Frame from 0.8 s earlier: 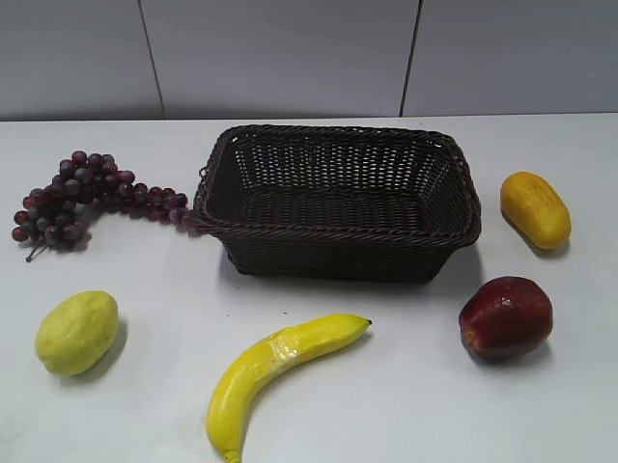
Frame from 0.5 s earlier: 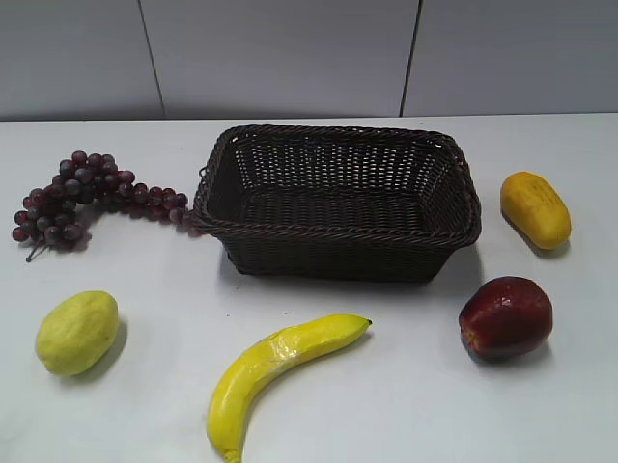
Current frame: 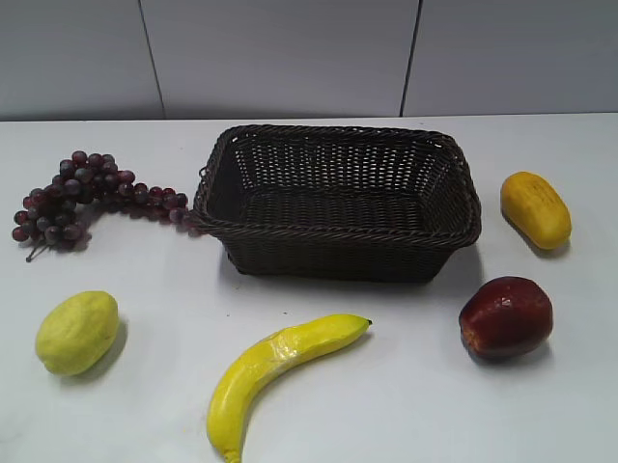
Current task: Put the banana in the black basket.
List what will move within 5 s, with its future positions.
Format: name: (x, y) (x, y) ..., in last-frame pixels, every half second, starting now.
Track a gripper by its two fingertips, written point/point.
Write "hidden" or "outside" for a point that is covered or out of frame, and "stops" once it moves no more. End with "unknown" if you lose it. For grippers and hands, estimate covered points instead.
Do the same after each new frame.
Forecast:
yellow banana: (271, 363) (271, 363) (271, 363) (271, 363) (267, 369) (263, 277) (298, 133) (349, 127) (347, 155) (346, 184) (345, 202)
robot's left gripper: outside outside (184, 278)/(209, 317) (251, 335)/(276, 371) (246, 365)/(265, 391) (230, 323)/(242, 350) (289, 64)/(296, 98) (328, 133)/(332, 161) (305, 116)/(315, 174) (110, 99)/(145, 142) outside

